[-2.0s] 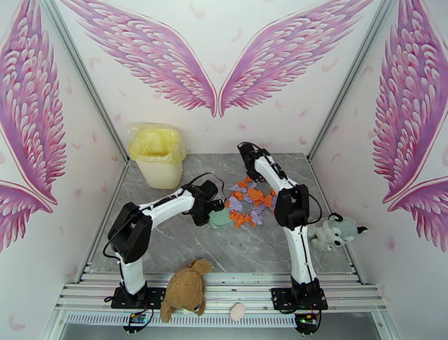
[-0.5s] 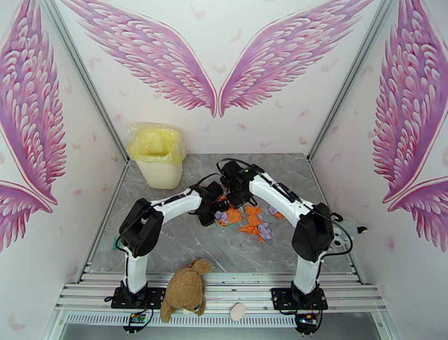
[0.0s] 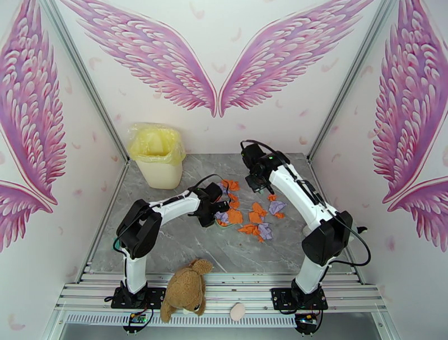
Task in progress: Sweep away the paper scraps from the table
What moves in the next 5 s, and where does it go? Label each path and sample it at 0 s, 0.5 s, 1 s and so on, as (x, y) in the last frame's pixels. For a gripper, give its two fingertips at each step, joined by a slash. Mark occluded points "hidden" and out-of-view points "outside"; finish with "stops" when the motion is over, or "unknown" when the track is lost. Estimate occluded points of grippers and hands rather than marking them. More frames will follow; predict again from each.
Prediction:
green dustpan: (222, 216) (218, 225) (218, 234) (224, 234) (230, 233) (228, 224) (221, 211) (217, 198) (202, 176) (178, 151) (150, 138)
green hand brush: (257, 187) (275, 187) (282, 204) (272, 211) (262, 219) (249, 216) (247, 210) (253, 205) (254, 204) (251, 204) (248, 209)
purple paper scrap: (225, 198) (227, 199) (227, 199) hidden hidden (230, 203) (226, 196) (216, 194) (212, 194) stops
purple paper scrap: (265, 231) (265, 231) (265, 231) (266, 234) (267, 237) (259, 240) (255, 238) (248, 235) (245, 234) stops
purple paper scrap: (222, 217) (219, 226) (218, 236) (224, 234) (229, 233) (226, 225) (219, 214) (215, 201) (200, 181) (178, 158) (152, 144)
purple paper scrap: (277, 207) (277, 207) (276, 208) (263, 210) (251, 212) (237, 210) (229, 203) (224, 188) (208, 166) (182, 143) (156, 130)
orange paper scrap: (258, 235) (258, 235) (258, 235) (259, 238) (260, 240) (255, 246) stops
orange paper scrap: (233, 201) (232, 204) (231, 207) (232, 206) (234, 205) (228, 196) (221, 190) hidden hidden (221, 190) (221, 190)
orange paper scrap: (235, 216) (232, 226) (232, 236) (237, 236) (242, 235) (236, 227) (227, 217) (223, 204) (208, 183) (186, 159) (160, 143)
orange paper scrap: (247, 229) (248, 229) (248, 229) (251, 230) (254, 231) (244, 225) (235, 214) (231, 200) (217, 178) (195, 153) (168, 137)
orange paper scrap: (257, 213) (257, 213) (257, 213) (251, 214) (245, 215) (229, 209) (218, 199) (210, 187) (192, 165) (166, 142) (139, 129)
left gripper: (209, 215)/(211, 220) (204, 223)/(206, 229) (204, 232)/(206, 238) (210, 231)/(212, 237) (216, 230)/(218, 235) (213, 222)/(215, 228) (207, 213)/(210, 218) (202, 201)/(205, 206) (187, 181)/(190, 186) (165, 158)/(169, 164) (141, 146)/(145, 150)
right gripper: (255, 187)/(258, 183) (272, 187)/(275, 183) (276, 201)/(279, 197) (268, 208)/(271, 204) (261, 215)/(263, 211) (252, 214)/(252, 208) (250, 208)/(249, 203) (256, 204)/(255, 199) (258, 203)/(256, 198) (256, 205)/(254, 199) (254, 208)/(251, 203)

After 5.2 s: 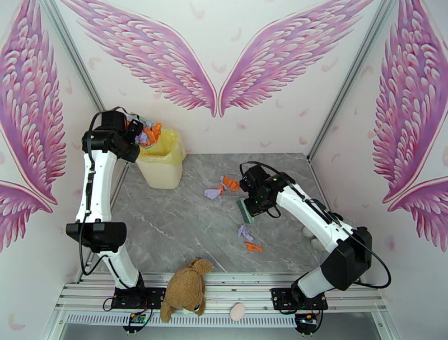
green dustpan: (139, 132) (146, 129) (145, 125) (142, 125) (146, 128) (153, 134) (156, 134) (156, 129) (145, 117) (159, 126) (188, 168)
green hand brush: (247, 211) (246, 214) (245, 214) (244, 214) (244, 214) (244, 215) (243, 215) (243, 215) (237, 207) (219, 186) (210, 180)
purple paper scrap: (142, 139) (152, 139) hidden (161, 138) (161, 150) hidden hidden hidden hidden hidden hidden
purple paper scrap: (145, 125) (160, 126) (168, 123) hidden hidden hidden hidden hidden hidden hidden hidden
orange paper scrap: (150, 136) (161, 140) (165, 143) (166, 149) hidden hidden hidden hidden hidden hidden hidden
orange paper scrap: (157, 130) (164, 133) (165, 136) hidden hidden hidden hidden hidden hidden hidden hidden
orange paper scrap: (129, 124) (131, 116) (147, 117) (162, 128) hidden hidden hidden hidden hidden hidden hidden
left gripper: (131, 141)/(135, 145) (141, 137)/(146, 140) (142, 134)/(147, 137) (139, 135)/(143, 137) (142, 138)/(147, 140) (149, 142)/(153, 144) (151, 142)/(156, 145) (151, 140)/(156, 142) (141, 131)/(147, 132) (150, 141)/(156, 144) (175, 178)/(179, 182)
right gripper: (253, 210)/(251, 204) (253, 213)/(250, 207) (252, 213)/(250, 208) (252, 213)/(250, 208) (252, 214)/(250, 208) (251, 214)/(249, 209) (251, 215)/(249, 210) (251, 216)/(249, 211) (245, 207)/(243, 202) (227, 187)/(227, 181) (217, 179)/(219, 174)

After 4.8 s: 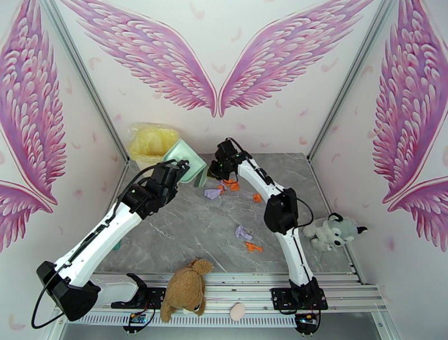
green dustpan: (183, 162) (194, 176) (201, 184) (207, 187) (209, 190) (210, 193) (213, 194) stops
green hand brush: (204, 176) (219, 187) (235, 186) (239, 170) (238, 171) (243, 185) (254, 169) (258, 167) (258, 181) (263, 201) (269, 221)
purple paper scrap: hidden hidden hidden (255, 174) hidden (255, 174) (255, 174) (255, 174) (260, 185) (261, 189) (262, 193)
purple paper scrap: (212, 194) (224, 197) (236, 201) (242, 203) (242, 203) (245, 209) (247, 213) stops
purple paper scrap: (223, 185) (227, 183) (235, 187) (238, 190) (238, 190) (241, 197) (243, 201) (243, 201) (243, 201) (241, 202) (240, 204)
orange paper scrap: (231, 184) (233, 184) (236, 184) (238, 184) (239, 184) (248, 191) (252, 194) (251, 192) (251, 192) (249, 196) (248, 199)
orange paper scrap: (221, 190) hidden (238, 197) (238, 197) (238, 197) (241, 203) (242, 206) (242, 206) (242, 206) (241, 208) (241, 210)
left gripper: (170, 174)/(175, 177) (181, 186)/(186, 189) (189, 193)/(194, 196) (194, 196)/(199, 200) (196, 199)/(201, 203) (197, 201)/(202, 205) (200, 202)/(205, 206) stops
right gripper: (211, 175)/(213, 170) (226, 185)/(228, 180) (242, 187)/(244, 181) (246, 171)/(248, 166) (244, 172)/(246, 168) (250, 186)/(253, 181) (261, 172)/(264, 168) (263, 168)/(266, 164) (264, 184)/(267, 180) (271, 205)/(274, 200) (279, 226)/(281, 220)

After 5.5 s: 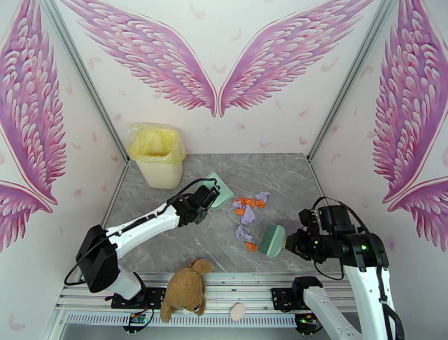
green dustpan: (214, 192) (213, 190) (212, 190) (210, 191) (205, 196) (203, 212) (206, 227) (210, 232) (215, 232) (218, 230) (218, 228)
green hand brush: (275, 241) (271, 251) (265, 246) (259, 229) (259, 215) (269, 197) (274, 183) (274, 182) (271, 188) (262, 198) (250, 203)
purple paper scrap: (262, 197) (262, 197) (262, 197) (262, 197) (262, 197) (262, 197) (262, 197) (262, 197) (261, 197) (250, 201) hidden
purple paper scrap: (248, 215) (248, 215) (247, 213) (246, 208) (245, 206) (245, 206) (245, 206) (245, 206) (245, 206) (238, 207) (230, 207)
purple paper scrap: (238, 205) (238, 205) (237, 203) (236, 199) (236, 197) (236, 197) (236, 197) (236, 197) (236, 197) (231, 196) (227, 197)
purple paper scrap: (243, 233) (243, 233) (240, 230) (236, 223) (233, 220) (232, 220) (232, 220) (232, 220) (232, 220) (230, 219) (225, 220)
orange paper scrap: (247, 202) (247, 202) (247, 201) (246, 198) (246, 196) (246, 196) (246, 196) (246, 196) (246, 196) (240, 195) (235, 194)
orange paper scrap: (253, 247) (252, 247) (250, 240) (245, 226) (242, 218) (242, 218) (242, 218) (242, 218) (242, 218) (239, 217) (232, 219)
orange paper scrap: (260, 204) (260, 204) (260, 204) (260, 204) (260, 204) hidden (260, 204) (260, 204) (259, 204) (249, 209) (239, 215)
orange paper scrap: (240, 212) (240, 212) (239, 210) (238, 206) (237, 204) (237, 204) (237, 204) (237, 204) (237, 204) (232, 203) hidden
left gripper: (202, 200)/(206, 204) (201, 199)/(205, 202) (199, 199)/(204, 202) (197, 199)/(202, 203) (192, 204)/(197, 208) (189, 216)/(194, 221) (192, 227)/(195, 232) (196, 231)/(199, 236) (201, 230)/(203, 236) (204, 228)/(206, 234) (204, 227)/(206, 232)
right gripper: (286, 247)/(288, 240) (281, 254)/(283, 247) (275, 248)/(278, 242) (268, 232)/(271, 226) (268, 218)/(270, 212) (275, 199)/(276, 193) (276, 183)/(277, 178) (273, 181)/(275, 177) (268, 185)/(271, 182) (259, 195)/(262, 191) (250, 200)/(251, 196)

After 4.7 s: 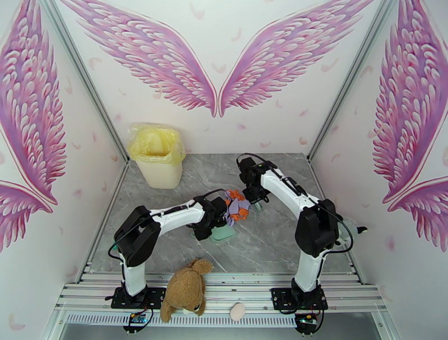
green dustpan: (219, 230) (218, 227) (217, 223) (215, 219) (211, 214) (207, 213) (202, 215) (201, 213) (202, 213) (204, 212) (210, 210)
green hand brush: (256, 202) (246, 203) (236, 203) (233, 199) (235, 189) (236, 184) (235, 187) (231, 193) (221, 200) (217, 203) (220, 197)
purple paper scrap: (244, 204) hidden hidden hidden hidden (225, 194) (225, 194) (224, 200) (220, 209) stops
purple paper scrap: (234, 207) (227, 208) (221, 208) (216, 206) (211, 202) (206, 205) (202, 213) (201, 212) (200, 213) (201, 212) (207, 208)
purple paper scrap: (228, 196) (226, 197) (223, 198) (221, 199) (219, 198) (217, 199) (217, 201) (216, 203) (212, 206) (209, 207) (210, 204)
purple paper scrap: (229, 218) (222, 221) (215, 223) (211, 222) (207, 218) (202, 218) (198, 220) (198, 218) (199, 218) (200, 217) (205, 213)
orange paper scrap: (236, 195) (234, 194) (231, 192) (230, 192) (231, 194) (231, 195) (231, 196) (231, 201) (231, 211) (228, 217) (227, 224)
orange paper scrap: (237, 216) (229, 221) (221, 225) (217, 224) (213, 220) (209, 220) (205, 222) (206, 219) (207, 218) (208, 219) (212, 216)
orange paper scrap: (243, 213) (236, 217) (230, 221) (226, 220) (223, 215) (219, 215) (215, 217) (214, 214) (213, 215) (215, 215) (223, 208)
orange paper scrap: (228, 203) hidden hidden hidden hidden (215, 197) (214, 199) (214, 200) (212, 204) (210, 208) hidden
left gripper: (204, 228)/(207, 234) (203, 225)/(206, 231) (202, 223)/(205, 228) (200, 220)/(203, 225) (197, 216)/(199, 221) (192, 216)/(195, 221) (188, 218)/(191, 223) (188, 215)/(191, 220) (189, 214)/(192, 219) (190, 214)/(193, 219) (197, 212)/(199, 217)
right gripper: (254, 199)/(257, 195) (247, 201)/(248, 196) (240, 202)/(238, 196) (236, 197)/(235, 192) (234, 188)/(236, 184) (233, 183)/(236, 180) (231, 187)/(234, 184) (225, 191)/(229, 188) (217, 197)/(221, 194) (215, 198)/(218, 195) (223, 193)/(221, 188)

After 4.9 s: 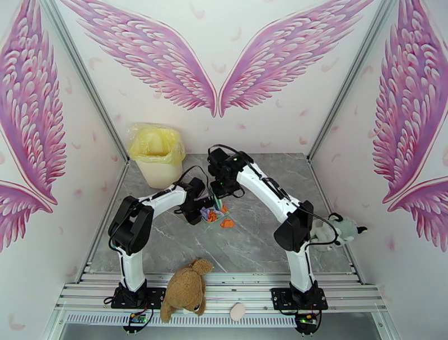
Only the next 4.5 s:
green dustpan: (209, 211) (214, 208) (213, 199) (205, 179) (184, 153) (162, 143) (150, 133) (147, 129) (146, 134) (144, 135)
green hand brush: (218, 199) (228, 188) (244, 185) (257, 194) (255, 200) (251, 205) (249, 207) stops
purple paper scrap: (216, 212) (221, 208) (217, 197) (209, 176) (188, 152) (166, 142) (159, 134) (160, 129) hidden hidden
purple paper scrap: (206, 210) (209, 201) (207, 192) (199, 172) (177, 148) (156, 137) (143, 128) (140, 122) hidden hidden
purple paper scrap: (210, 206) (212, 197) (210, 187) (201, 167) (180, 143) (157, 133) hidden hidden hidden hidden
purple paper scrap: (204, 213) (209, 213) (207, 204) (198, 185) (177, 161) (156, 152) hidden hidden hidden hidden
orange paper scrap: (211, 217) (216, 215) (216, 206) (209, 186) (187, 162) (165, 151) (159, 142) (164, 143) (166, 151) (163, 148)
orange paper scrap: (223, 209) (224, 204) (225, 195) (217, 175) (195, 149) (171, 139) (162, 132) (164, 129) hidden hidden
orange paper scrap: hidden (220, 199) (220, 189) (212, 168) (188, 143) (164, 134) hidden hidden hidden hidden
left gripper: (196, 213)/(199, 218) (199, 211)/(202, 216) (198, 204)/(201, 209) (189, 185)/(193, 190) (169, 160)/(172, 165) (148, 151)/(152, 155) (141, 142)/(146, 145) (143, 138)/(148, 140) (142, 142)/(147, 144) (140, 143)/(145, 145)
right gripper: (221, 194)/(219, 190) (233, 186)/(231, 181) (249, 184)/(247, 178) (262, 193)/(261, 187) (261, 199)/(259, 193) (258, 204)/(257, 198) (257, 206)/(256, 201) stops

